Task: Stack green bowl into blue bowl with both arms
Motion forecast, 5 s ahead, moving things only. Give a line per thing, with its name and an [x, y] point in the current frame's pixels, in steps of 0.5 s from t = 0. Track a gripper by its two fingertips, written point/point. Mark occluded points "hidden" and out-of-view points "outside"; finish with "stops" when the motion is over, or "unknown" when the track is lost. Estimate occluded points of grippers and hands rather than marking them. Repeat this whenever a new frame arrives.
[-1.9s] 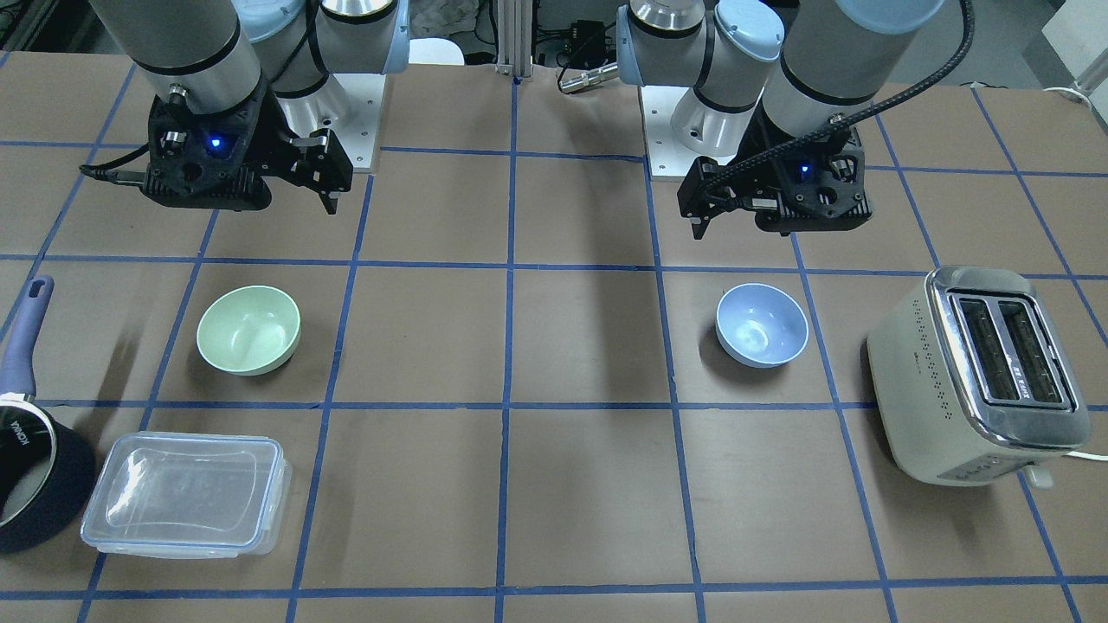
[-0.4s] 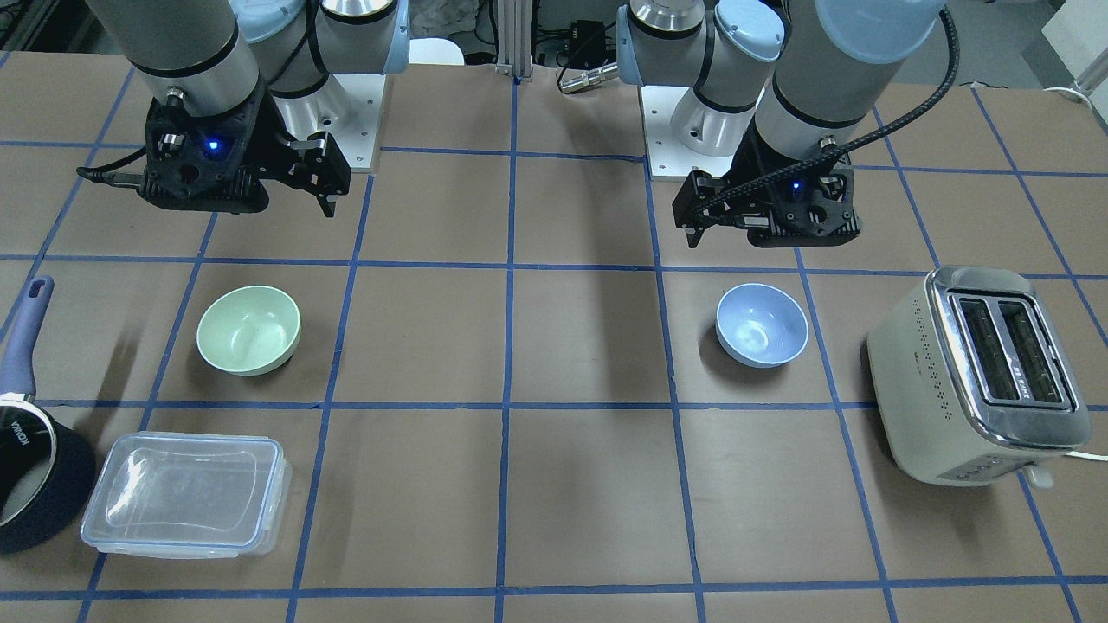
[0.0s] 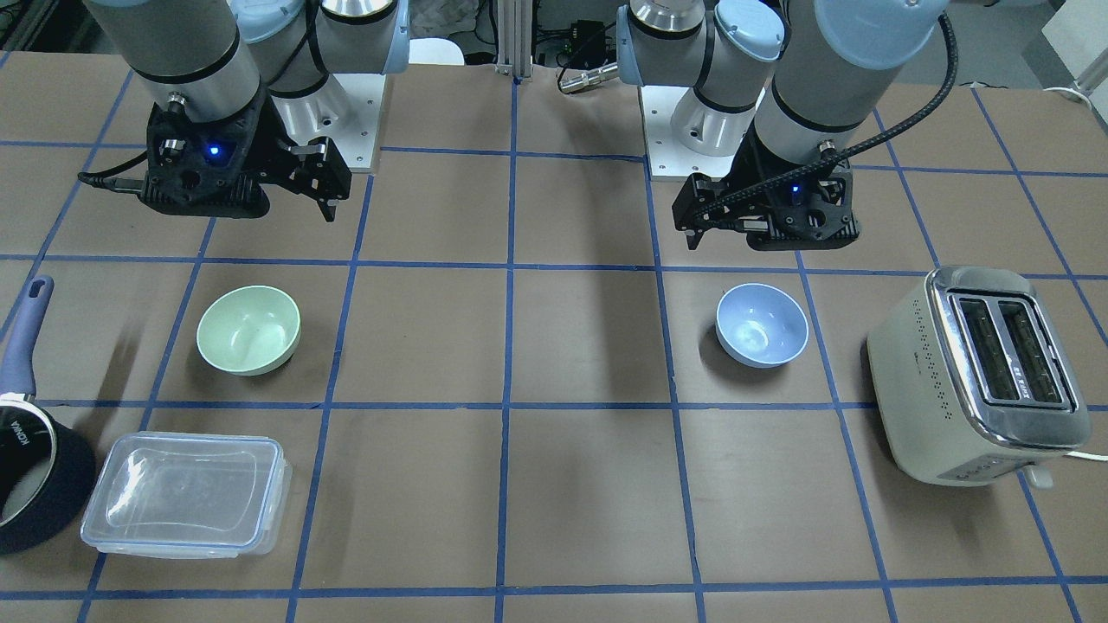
blue bowl: [762, 325] [762, 325] [762, 325] [762, 325] [762, 325] [762, 325] [762, 325] [766, 332] [721, 344] [633, 360] [548, 376]
robot's left gripper: [770, 239]/[694, 241] [772, 241]/[696, 244] [798, 279]/[729, 286] [820, 301]/[757, 311] [828, 303]/[768, 307] [823, 306]/[768, 307] [812, 318]/[765, 318] [804, 325]/[792, 325] [812, 342]/[809, 342] [716, 364]/[713, 364] [596, 367]/[593, 367]

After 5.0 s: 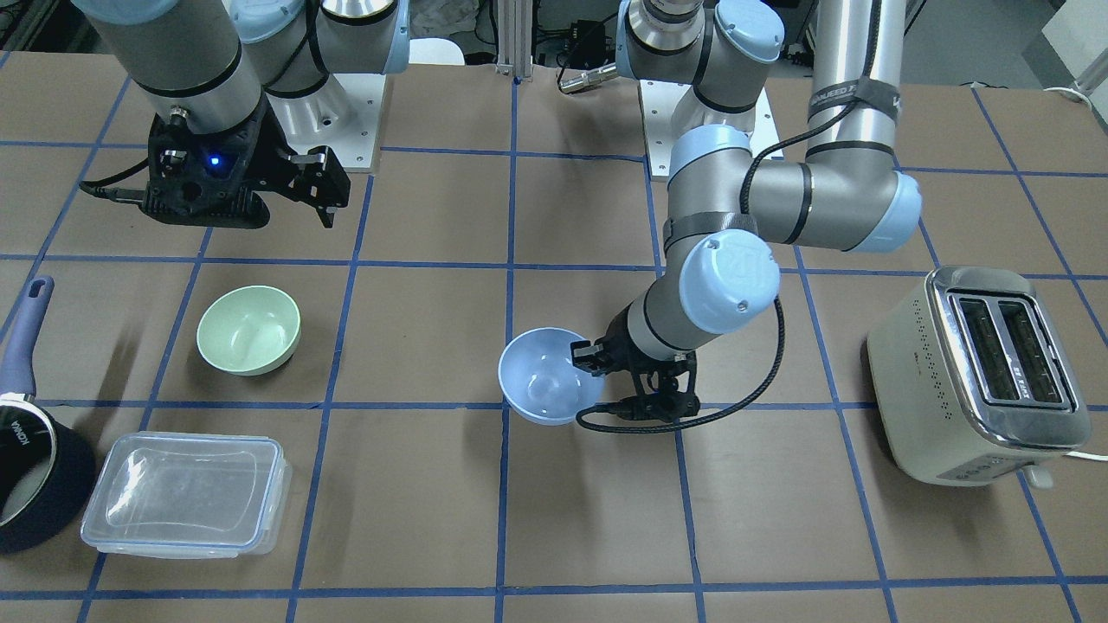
blue bowl: [549, 376] [531, 376] [514, 376] stops
green bowl: [248, 331] [248, 331] [248, 331] [248, 331] [248, 331] [248, 331] [248, 331] [238, 329] [223, 326] [205, 324] [267, 334]
robot's left gripper: [600, 367]/[597, 367] [555, 364]/[552, 364] [573, 370]/[542, 371] [677, 349]/[607, 348] [789, 280]/[707, 277] [819, 258]/[738, 253] stops
robot's right gripper: [327, 221]/[242, 216] [328, 225]/[243, 220] [327, 226]/[242, 221] [320, 232]/[234, 227] [317, 276]/[236, 271] [317, 327]/[246, 321] [320, 338]/[254, 329] [314, 336]/[258, 327] [280, 331]/[275, 330] [261, 326]/[258, 326] [339, 344]/[336, 344]

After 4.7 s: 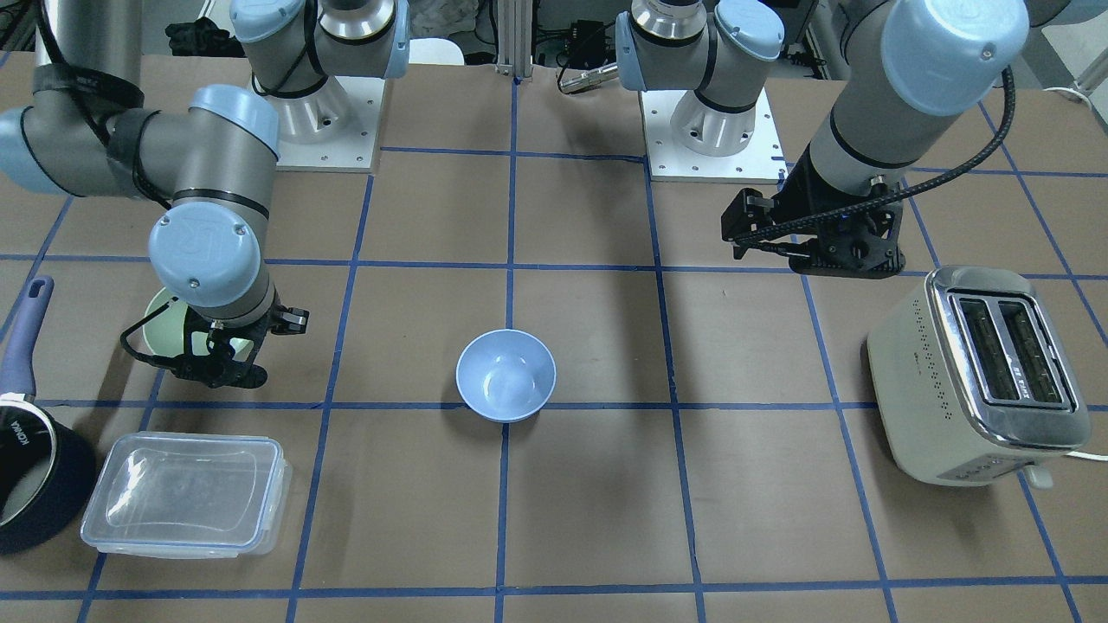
green bowl: [197, 324] [313, 342] [429, 360] [471, 358] [492, 352] [498, 357] [502, 363] stops
robot's left gripper: [816, 255]/[739, 251] [816, 255]/[739, 251] [814, 255]/[737, 251] [814, 255]/[737, 251] [814, 256]/[737, 251] [814, 256]/[737, 252] [805, 256]/[729, 255] [744, 259]/[666, 259] [732, 243]/[654, 236] [744, 236]/[667, 228] [746, 231]/[668, 223]
robot's right gripper: [277, 332]/[274, 331] [395, 355]/[392, 354] [499, 375]/[495, 374] [539, 362]/[537, 361] [544, 353]/[540, 352] [565, 356]/[517, 345] [511, 347]/[437, 333] [390, 284]/[304, 278] [346, 236]/[259, 229] [316, 244]/[230, 232] [315, 231]/[232, 217]

